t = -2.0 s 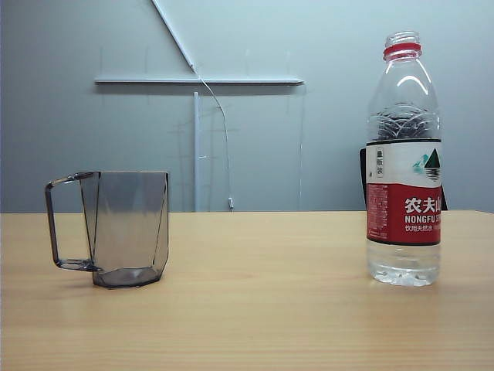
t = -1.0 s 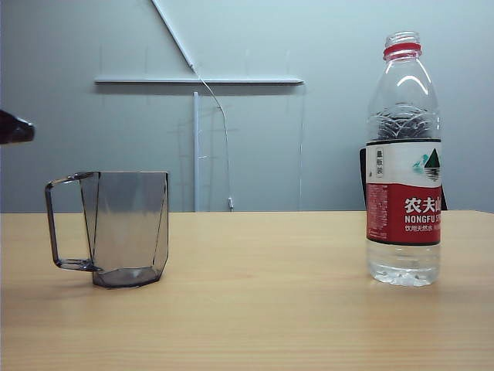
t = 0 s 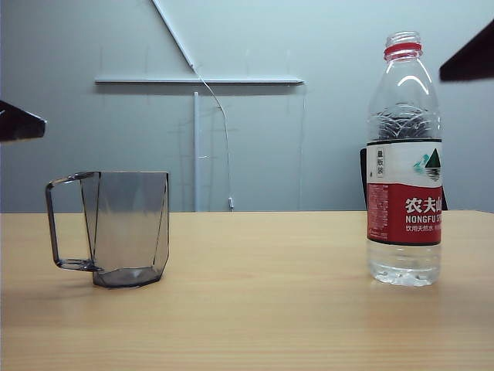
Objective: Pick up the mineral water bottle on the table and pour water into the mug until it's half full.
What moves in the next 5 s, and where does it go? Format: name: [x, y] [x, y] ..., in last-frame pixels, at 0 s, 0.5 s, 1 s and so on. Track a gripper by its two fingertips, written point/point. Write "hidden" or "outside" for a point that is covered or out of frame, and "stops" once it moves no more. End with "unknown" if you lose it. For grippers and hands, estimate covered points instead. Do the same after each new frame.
clear water bottle with red label: [404, 162] [404, 162] [404, 162] [404, 162] [404, 162] [404, 162] [404, 162] [400, 156] [319, 130] [251, 139] [232, 144]
robot's left gripper: [44, 130]/[44, 130] [44, 130]/[44, 130] [44, 130]/[44, 130] [44, 130]/[44, 130] [44, 130]/[44, 130] [44, 130]/[44, 130] [44, 130]/[44, 130] [41, 132]/[41, 132] [24, 137]/[24, 137] stops
robot's right gripper: [448, 76]/outside [447, 112]/outside [433, 145]/outside [410, 161]/[475, 165] [390, 176]/[451, 180] [362, 183]/[419, 186] [374, 180]/[409, 182] [367, 172]/[401, 173] [290, 151]/[318, 146] [233, 171]/[253, 150] [233, 177]/[245, 148]

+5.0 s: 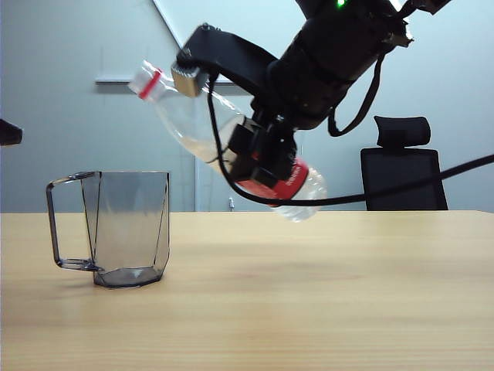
clear water bottle with red label: [232, 144] [238, 143] [235, 146] [237, 146] [242, 141] [248, 141] [250, 141] stops
robot's right gripper: [235, 177]/[246, 148] [245, 173]/[251, 141] [242, 172]/[245, 139] [250, 174]/[248, 140] [256, 165]/[251, 131] [262, 165]/[255, 130] [264, 164]/[256, 130] [266, 162]/[257, 128] stops

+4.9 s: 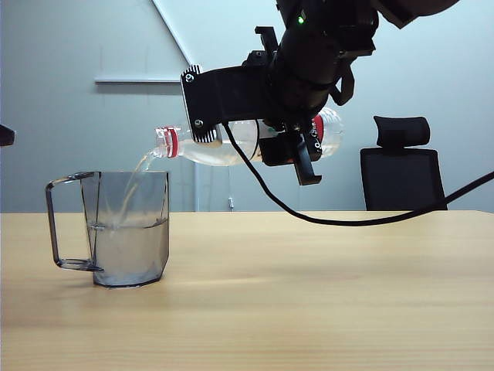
clear water bottle with red label: [252, 138] [245, 136] [238, 126] [246, 104] [299, 107] [380, 138] [385, 157] [385, 162] stops
robot's left gripper: [13, 139]/[13, 139] [13, 139]/[13, 139] [13, 139]/[13, 139] [13, 139]/[13, 139] [13, 139]/[13, 139] [13, 139]/[13, 139] [13, 139]/[13, 139] [13, 139]/[13, 139] [3, 141]/[3, 141] outside outside
robot's right gripper: [266, 161]/[258, 127] [257, 165]/[255, 131] [244, 163]/[254, 131] [233, 121]/[268, 111] [282, 128]/[321, 125] [353, 161]/[395, 164] [343, 172]/[395, 178] [342, 174]/[405, 181] [361, 154]/[427, 168] [414, 95]/[473, 119] outside

